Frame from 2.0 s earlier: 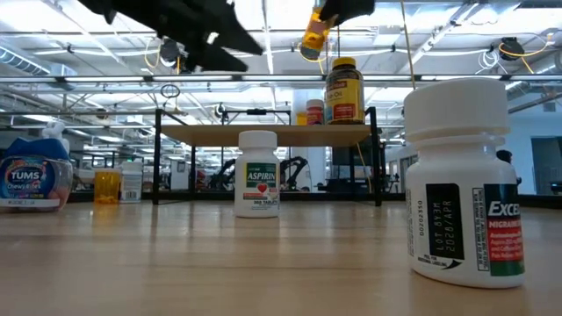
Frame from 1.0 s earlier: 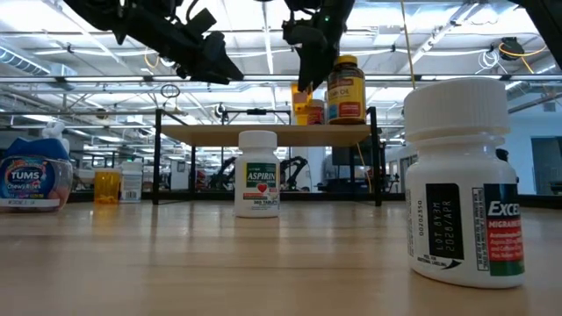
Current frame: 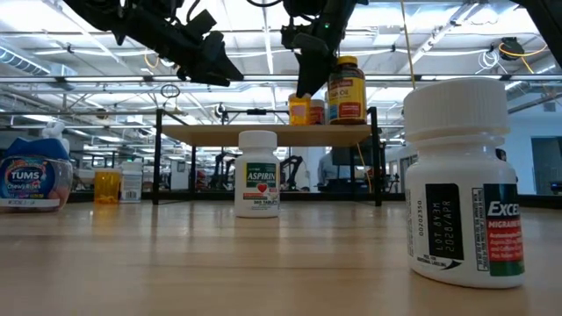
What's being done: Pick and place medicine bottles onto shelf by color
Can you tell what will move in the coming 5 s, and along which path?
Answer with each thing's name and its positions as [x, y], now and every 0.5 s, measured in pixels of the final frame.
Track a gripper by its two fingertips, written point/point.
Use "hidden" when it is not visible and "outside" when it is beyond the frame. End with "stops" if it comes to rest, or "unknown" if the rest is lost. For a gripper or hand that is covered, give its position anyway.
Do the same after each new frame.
pink bottle with white cap: [315, 114] [315, 114] [315, 114] [315, 114] [316, 114] [314, 114] [310, 117] [306, 120] stops
robot's left gripper: [231, 85]/[244, 80] [249, 89]/[260, 82] [269, 103]/[281, 96] [290, 118]/[303, 114] [294, 115]/[306, 110] [294, 115]/[306, 110] [293, 115]/[305, 111] [282, 110]/[294, 109] [273, 110]/[286, 110] [280, 93]/[292, 86] [285, 89]/[304, 82]
robot's right gripper: [301, 101]/[307, 104] [291, 63]/[296, 67] [313, 68]/[313, 68] [311, 94]/[311, 94] [313, 99]/[313, 99] [311, 105]/[311, 105] [303, 102]/[303, 102] [305, 77]/[305, 78] [296, 44]/[298, 47] [340, 47]/[343, 50] [354, 44]/[357, 50]

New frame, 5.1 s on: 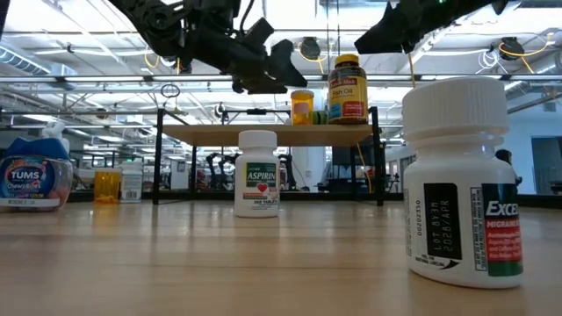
orange prescription bottle: [302, 108] [297, 108] [280, 107] [270, 113] [271, 116] stops
robot's left gripper: [289, 91]/[308, 84] [293, 104]/[307, 101] [274, 94]/[286, 92] [270, 111]/[280, 107] [269, 116]/[281, 113] [266, 107]/[282, 106] [296, 104]/[306, 112] [292, 118]/[299, 127] [292, 120]/[298, 126] [295, 126]/[300, 132] [294, 124]/[300, 130]

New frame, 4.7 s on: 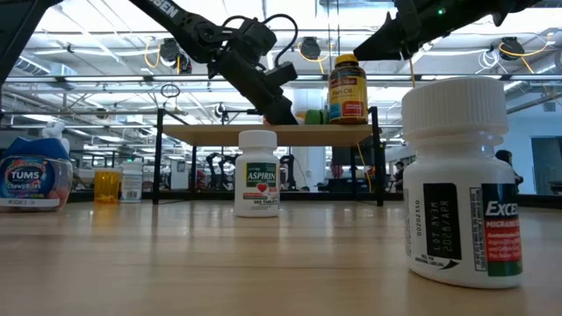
pink bottle with white cap: [307, 120] [307, 120] [305, 111] [298, 73] [295, 50] [293, 52] [290, 55] [298, 45] [314, 26] [326, 11] [326, 13]
robot's left gripper: [295, 125]/[300, 131] [294, 123]/[300, 130] [292, 107]/[298, 112] [278, 66]/[284, 70] [278, 46]/[276, 52] [275, 48]/[272, 52] [273, 54]/[269, 57] [279, 31]/[279, 30] outside [316, 12]/outside [319, 6]/outside
robot's right gripper: [353, 53]/[356, 58] [353, 53]/[356, 58] [353, 53]/[356, 58] [347, 25]/[349, 23] [326, 25]/[326, 30] [295, 71]/[295, 72] [290, 73]/[290, 74] [288, 51]/[289, 55] [312, 19]/[311, 26] [315, 13]/[315, 20] [315, 15]/[315, 21]

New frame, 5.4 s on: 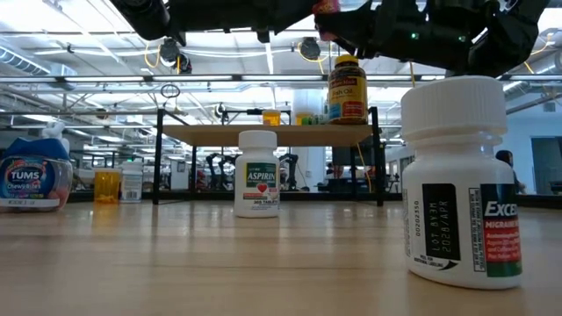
pink bottle with white cap: [328, 15] [296, 66] [278, 97] [275, 109] [275, 113] [276, 113] [276, 113] [276, 113] [276, 113] hidden hidden
yellow fish oil bottle: [348, 90] [348, 90] [348, 90] [348, 90] [348, 90] [348, 90] [347, 90] [337, 89] [295, 85] [273, 94] [278, 94]
robot's left gripper: [318, 7]/outside [288, 55]/[293, 50] [272, 98]/[278, 96] [271, 111]/[277, 109] [267, 119]/[274, 117] [259, 97]/[269, 93] [264, 82]/[273, 81] [247, 78]/[256, 78] [230, 66]/[240, 66] [227, 72]/[237, 72] [226, 74]/[235, 75]
robot's right gripper: [314, 19]/[314, 26] [314, 68]/[325, 68] [322, 62]/[332, 62] [322, 64]/[332, 64] [325, 58]/[334, 59] [330, 17]/[341, 22] [335, 44]/[345, 53] [334, 57]/[340, 64] [281, 47]/[286, 54] [271, 74]/[277, 79] [280, 46]/[288, 54]

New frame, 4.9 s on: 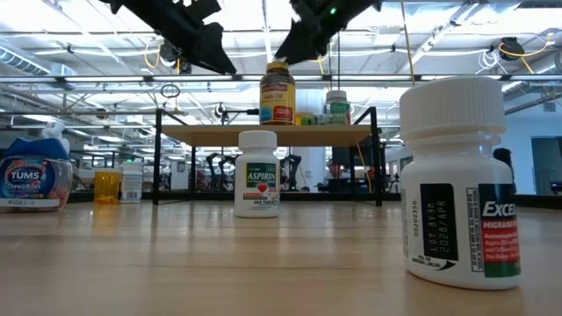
green bottle with green cap: [323, 120] [323, 120] [323, 120] [327, 116] [333, 109] [339, 102] [352, 81] [352, 62] [342, 55] [341, 54] [342, 50]
robot's left gripper: [226, 73]/[236, 74] [225, 74]/[235, 75] [226, 73]/[236, 74] [226, 73]/[236, 74] [226, 74]/[236, 74] [226, 73]/[236, 73] [262, 52]/[269, 44] [305, 43]/[314, 31] [319, 39]/[327, 27] [320, 40]/[325, 31] [322, 42]/[325, 32]
robot's right gripper: [276, 58]/[284, 65] [318, 87]/[321, 87] [321, 113]/[322, 105] [320, 134]/[319, 122] [328, 137]/[328, 128] [327, 114]/[327, 110] [340, 86]/[341, 78] [336, 63]/[340, 50] [323, 57]/[329, 43] [320, 53]/[328, 40] [327, 56]/[333, 57]

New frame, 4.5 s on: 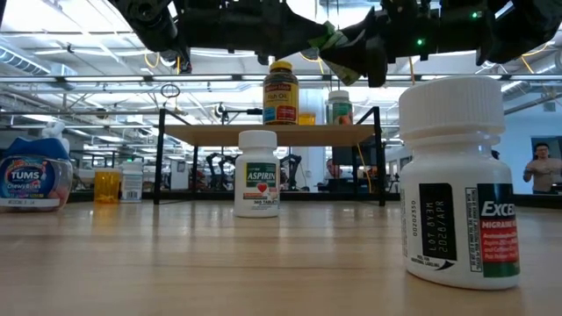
green bottle with green cap: [341, 54] [342, 50] [344, 47] [342, 47] [336, 60] [339, 48] [337, 46] [335, 50] [322, 75] stops
robot's left gripper: [320, 40]/[325, 31] [322, 42]/[325, 32] [320, 37]/[312, 26] [319, 36]/[310, 26] [320, 55]/[319, 36] [321, 56]/[334, 34] [345, 57]/[360, 44] [345, 61]/[356, 54] [339, 85]/[336, 78] [336, 92]/[335, 87] [334, 94]/[336, 90]
robot's right gripper: [320, 53]/[328, 40] [327, 56]/[333, 57] [353, 24]/[338, 60] [353, 29]/[333, 69] [334, 83]/[333, 86] [332, 55]/[342, 56] [323, 66]/[334, 62] [326, 67]/[338, 64] [343, 7]/[339, 33] [310, 51]/[310, 69] [307, 54]/[309, 68]

